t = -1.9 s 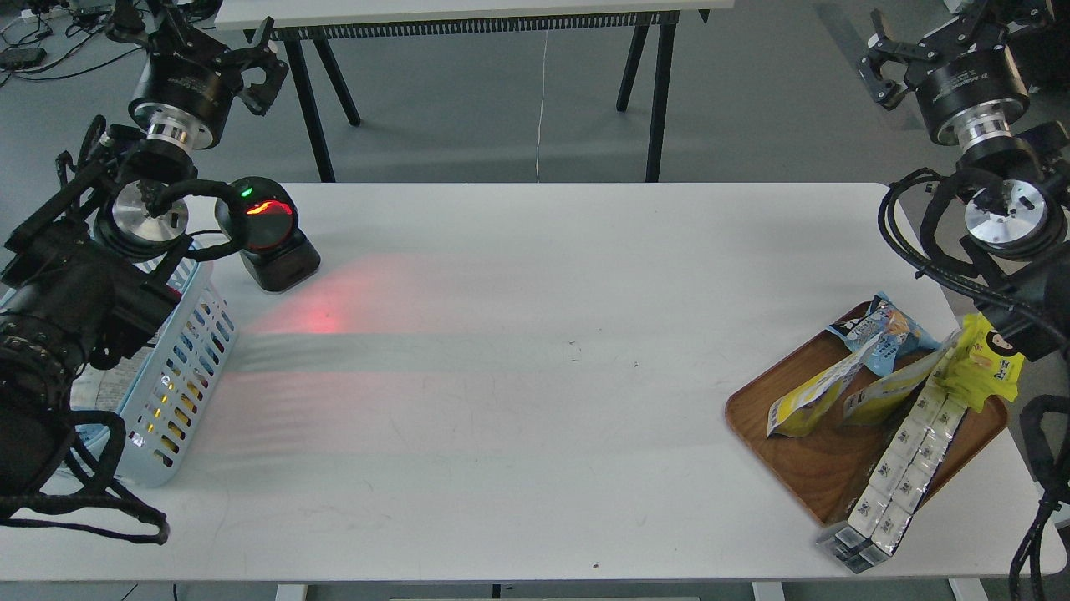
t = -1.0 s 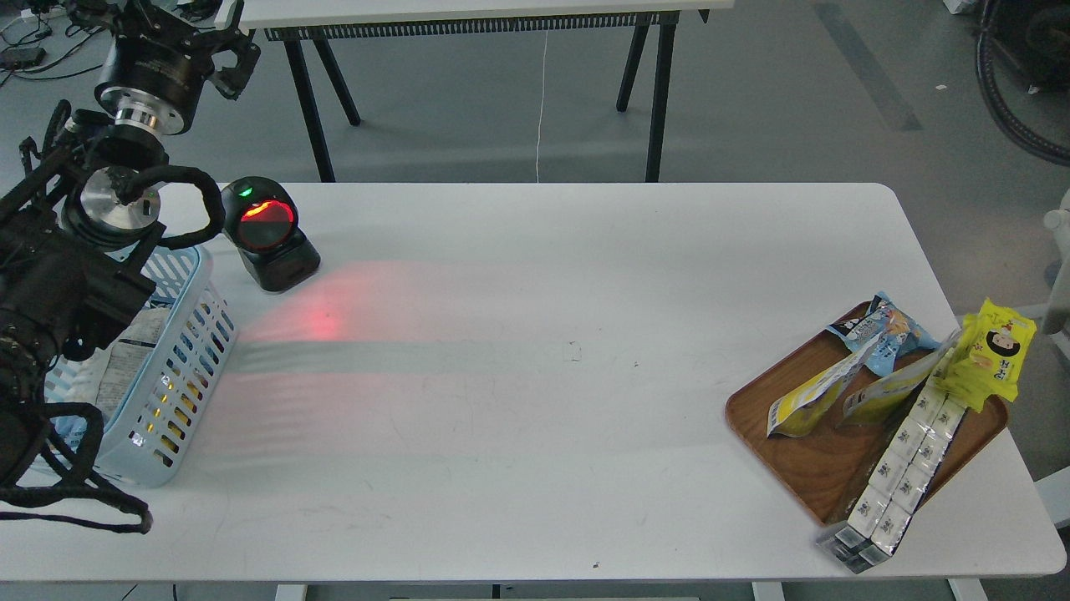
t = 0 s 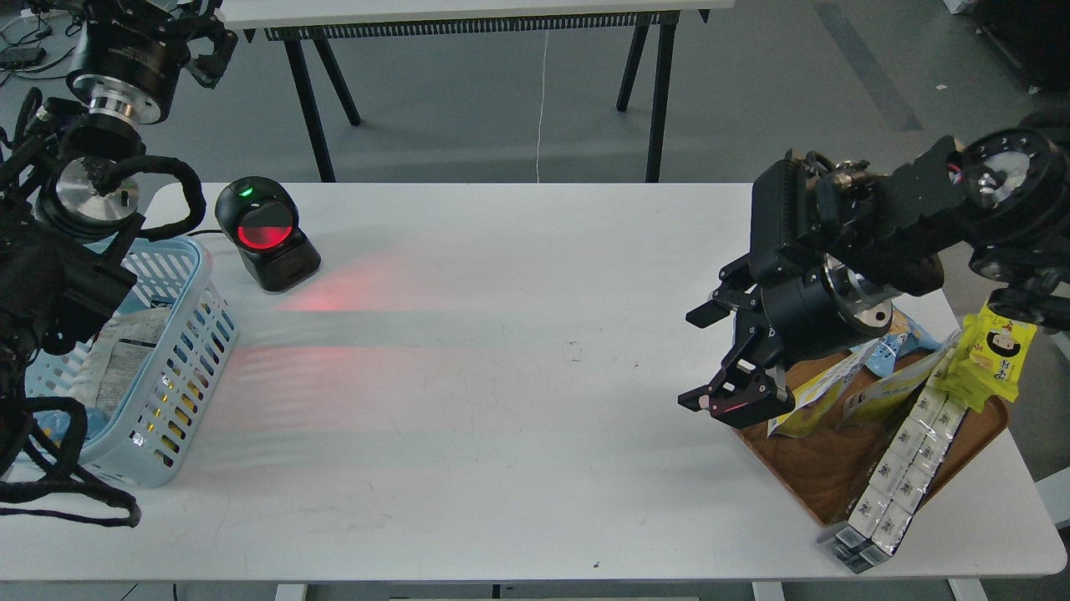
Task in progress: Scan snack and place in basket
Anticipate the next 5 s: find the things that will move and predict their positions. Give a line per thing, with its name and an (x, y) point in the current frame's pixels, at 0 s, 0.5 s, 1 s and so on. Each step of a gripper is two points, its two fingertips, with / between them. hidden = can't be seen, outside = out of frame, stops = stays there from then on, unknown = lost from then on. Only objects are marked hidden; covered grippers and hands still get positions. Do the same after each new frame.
yellow and white snack pouch: (818, 391) (818, 391) (818, 391) (813, 391) (810, 379) (769, 354) (664, 308) (562, 290) (494, 329) (475, 352) (484, 360)
robot's right gripper: (699, 406)/(705, 331) (808, 444)/(806, 370) (828, 402)/(833, 350) (822, 376)/(826, 353) (822, 360)/(822, 360) (807, 337)/(807, 337) (691, 235)/(691, 235) (583, 260)/(583, 260) (500, 322)/(500, 322) (486, 335)/(486, 335) (487, 338)/(487, 334)

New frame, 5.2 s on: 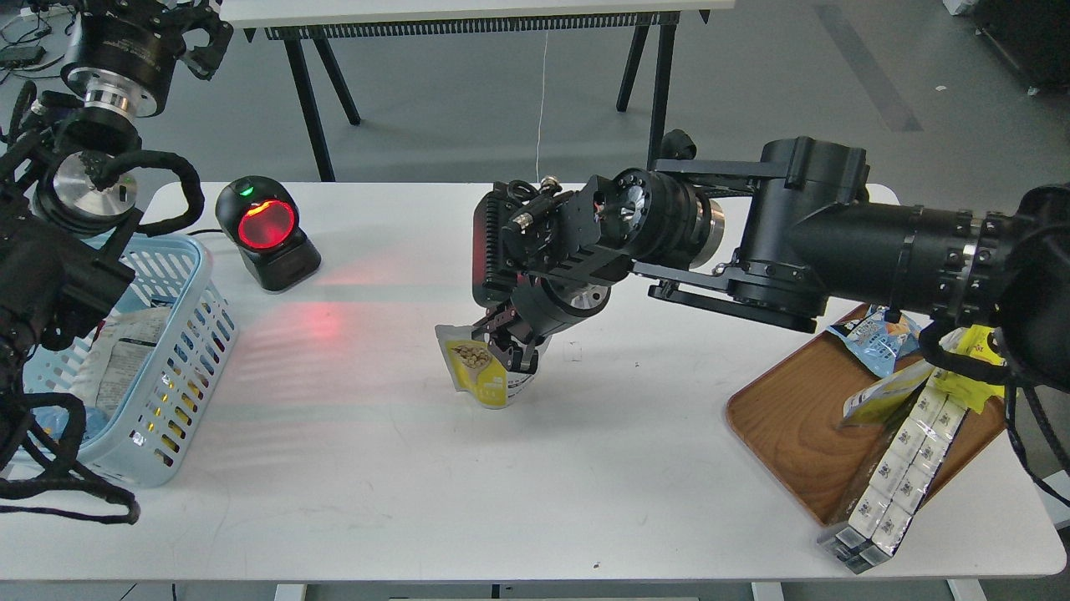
robot's left gripper: outside outside outside outside outside outside (508, 169)/(451, 123) (541, 305)/(510, 237) (509, 374)/(494, 308) (511, 361)/(504, 333) (500, 342)/(500, 341)
robot's right gripper: (486, 338)/(486, 331) (508, 304)/(511, 258) (532, 165)/(573, 107) outside/(661, 26) outside outside outside/(915, 35) outside/(903, 26) outside/(905, 24) outside/(904, 16) outside/(911, 10)

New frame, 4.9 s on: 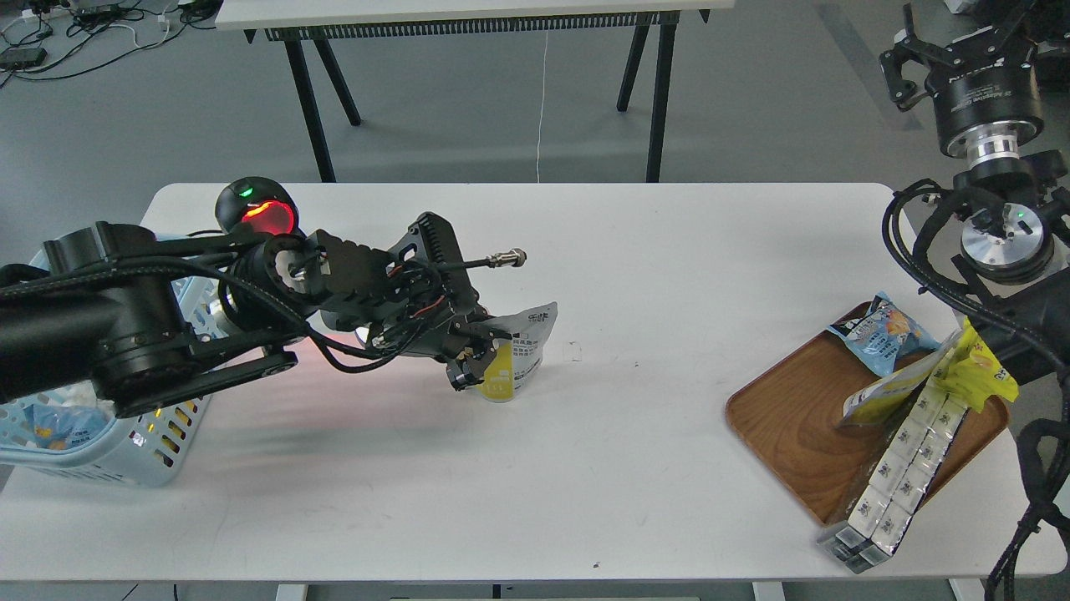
yellow and white snack pouch: (505, 351) (500, 324) (421, 275) (357, 250) (355, 257) (363, 257) (361, 258) (357, 253) (353, 238) (306, 232) (152, 153)
robot's left gripper: (500, 343)/(499, 339) (499, 318)/(499, 318) (406, 255)/(406, 255) (347, 241)/(347, 241) (348, 249)/(348, 249) (351, 248)/(351, 248) (351, 249)/(351, 249) (349, 247)/(349, 247) (350, 231)/(350, 231) (282, 221)/(282, 221) (125, 142)/(125, 142)
robot's right gripper: outside/(910, 10) outside/(920, 8) outside/(924, 8) outside/(917, 9) outside/(921, 7) outside stops

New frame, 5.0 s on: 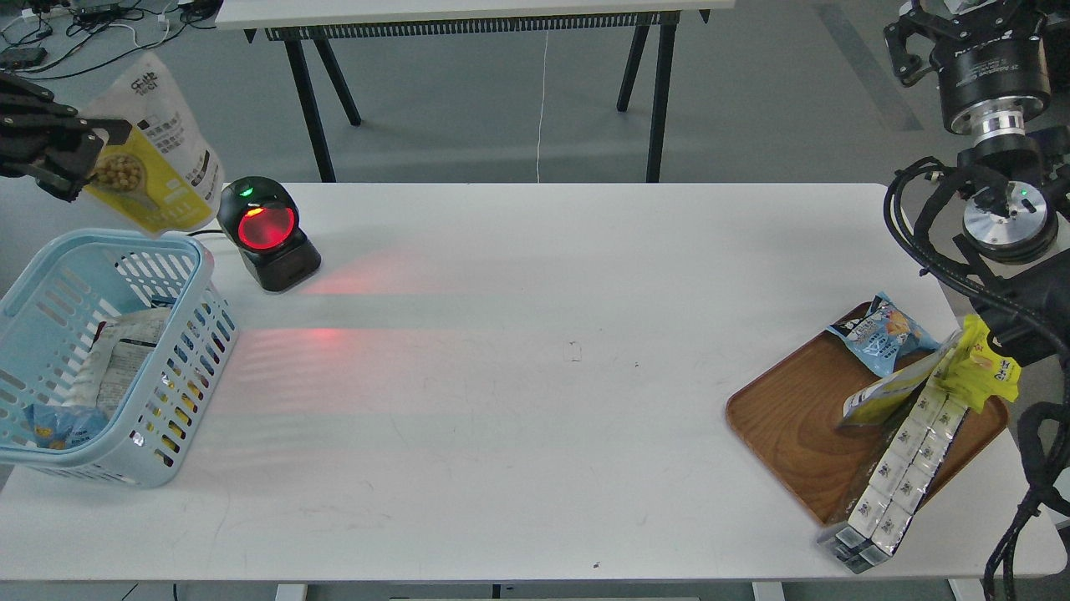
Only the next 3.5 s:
yellow and white snack pouch: (147, 150) (64, 222) (78, 280) (112, 296) (136, 306) (145, 311) stops
robot's left gripper: (120, 141)/(120, 141) (40, 211)/(40, 211) (52, 269)/(52, 269) (98, 287)/(90, 279) (136, 212)/(69, 185) outside outside outside/(239, 33)

